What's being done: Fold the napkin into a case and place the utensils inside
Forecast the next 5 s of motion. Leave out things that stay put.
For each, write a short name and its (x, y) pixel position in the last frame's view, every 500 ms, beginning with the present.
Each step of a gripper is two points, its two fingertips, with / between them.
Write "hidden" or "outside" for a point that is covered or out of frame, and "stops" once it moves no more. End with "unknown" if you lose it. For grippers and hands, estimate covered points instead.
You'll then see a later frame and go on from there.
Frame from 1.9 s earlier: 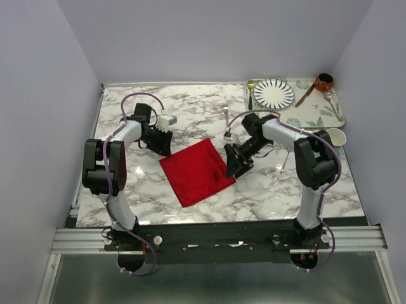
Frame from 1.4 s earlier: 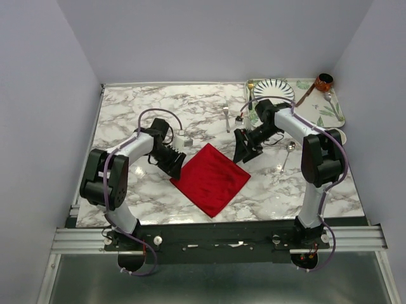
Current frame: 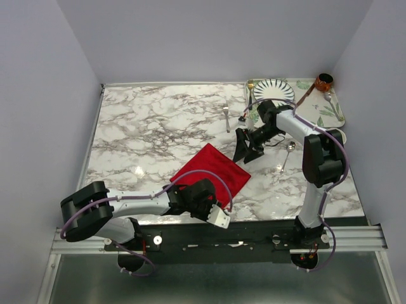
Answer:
robot's left gripper: (212, 209)/(210, 215) (212, 210)/(211, 212) (216, 187)/(216, 187) (214, 192)/(214, 192) (212, 196)/(211, 200) (212, 190)/(212, 190) (212, 158)/(212, 158) (210, 146)/(210, 146) (208, 147)/(208, 147) (203, 140)/(205, 147) (188, 152)/(199, 160)

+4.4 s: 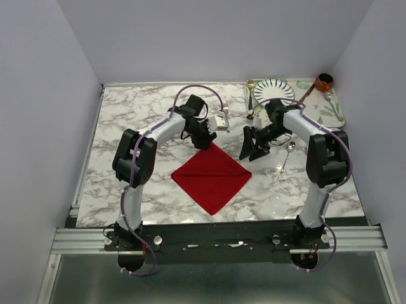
robot's left gripper: (205, 143)/(207, 149) (187, 140)/(198, 150) (193, 172)/(203, 172) (198, 170)/(207, 167) (197, 174)/(205, 169) (194, 175)/(201, 169) (193, 173)/(200, 169) (193, 168)/(201, 166) (190, 175)/(197, 173) (190, 157)/(196, 159) (207, 154)/(208, 155)
robot's right gripper: (240, 158)/(249, 160) (236, 154)/(244, 154) (213, 169)/(221, 170) (209, 170)/(216, 175) (216, 169)/(220, 177) (222, 170)/(224, 178) (224, 173)/(229, 178) (225, 172)/(231, 177) (224, 174)/(231, 179) (233, 167)/(239, 166) (245, 164)/(254, 163)

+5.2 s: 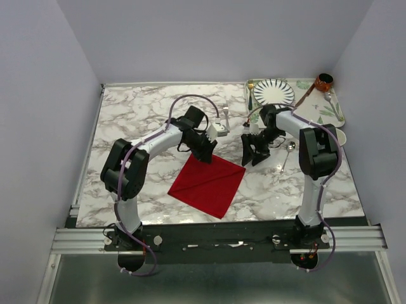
red cloth napkin: (207, 182) (206, 183) (205, 183) (203, 183) (203, 183) (204, 184) (206, 186) (208, 188) (209, 190) (210, 191) (207, 184)
robot's left gripper: (210, 161)/(210, 162) (209, 165)/(209, 165) (207, 164)/(209, 166) (184, 131)/(192, 139) (186, 142)/(191, 149) (192, 149)/(194, 153) (193, 152)/(196, 156) (193, 157)/(195, 160) (191, 160)/(193, 164) (189, 164)/(189, 164) (188, 159)/(188, 159)
robot's right gripper: (243, 165)/(252, 165) (238, 167)/(243, 169) (239, 167)/(239, 167) (235, 166)/(235, 166) (234, 165)/(234, 165) (235, 165)/(235, 165) stops

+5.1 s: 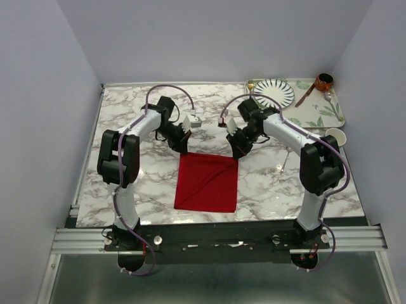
red cloth napkin: (207, 182) (211, 125) (211, 158) (213, 158) (209, 167) (206, 175) stops
robot's left gripper: (187, 154)/(187, 154) (186, 99)/(186, 99) (190, 174)/(190, 174) (193, 162)/(193, 162) (191, 163)/(191, 163) (183, 142)/(188, 146) (198, 176)/(199, 188) (214, 195)/(214, 203) (222, 198)/(222, 205) (223, 200)/(223, 205) (223, 202)/(223, 202)
robot's right gripper: (235, 158)/(235, 158) (236, 102)/(236, 102) (240, 172)/(240, 172) (237, 162)/(237, 162) (235, 161)/(235, 161) (229, 158)/(229, 158) (239, 158)/(239, 158) (239, 161)/(239, 161) stops

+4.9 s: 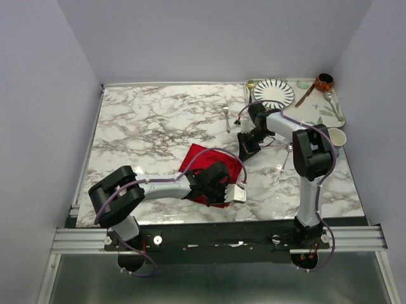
red cloth napkin: (209, 175) (208, 177) (208, 177) (207, 176) (207, 175) (208, 178) (209, 178) (210, 179) (209, 173) (207, 141) (210, 109)
robot's left gripper: (223, 202)/(223, 203) (225, 191)/(225, 191) (206, 149)/(206, 149) (199, 143)/(199, 143) (193, 133)/(199, 140) (192, 143)/(197, 149) (193, 146)/(196, 148) (193, 150)/(193, 150) (191, 147)/(191, 147) (190, 125)/(190, 125) (184, 102)/(184, 102)
robot's right gripper: (239, 162)/(239, 162) (239, 162)/(239, 162) (239, 162)/(239, 162) (240, 161)/(240, 161) (239, 159)/(239, 159) (239, 159)/(239, 159) (239, 158)/(239, 158) (238, 157)/(238, 157) (238, 156)/(238, 156) (237, 137)/(237, 137) (238, 103)/(238, 103)

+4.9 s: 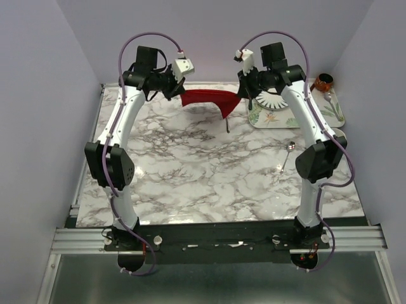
red cloth napkin: (211, 101) (207, 141) (206, 162) (207, 167) stops
robot's left gripper: (185, 92)/(185, 92) (186, 166)/(186, 166) (184, 187)/(184, 187) (182, 182)/(182, 190) (181, 156)/(185, 162) (184, 180)/(187, 186) (185, 190)/(186, 196) (202, 177)/(203, 185) (205, 187)/(206, 193) (205, 186)/(206, 193) (203, 181)/(205, 188)
robot's right gripper: (238, 96)/(238, 96) (235, 165)/(235, 165) (234, 178)/(234, 178) (234, 190)/(236, 183) (233, 178)/(235, 175) (237, 190)/(240, 188) (242, 178)/(247, 178) (238, 169)/(241, 170) (233, 178)/(237, 179) (233, 182)/(233, 182) (236, 186)/(236, 186)

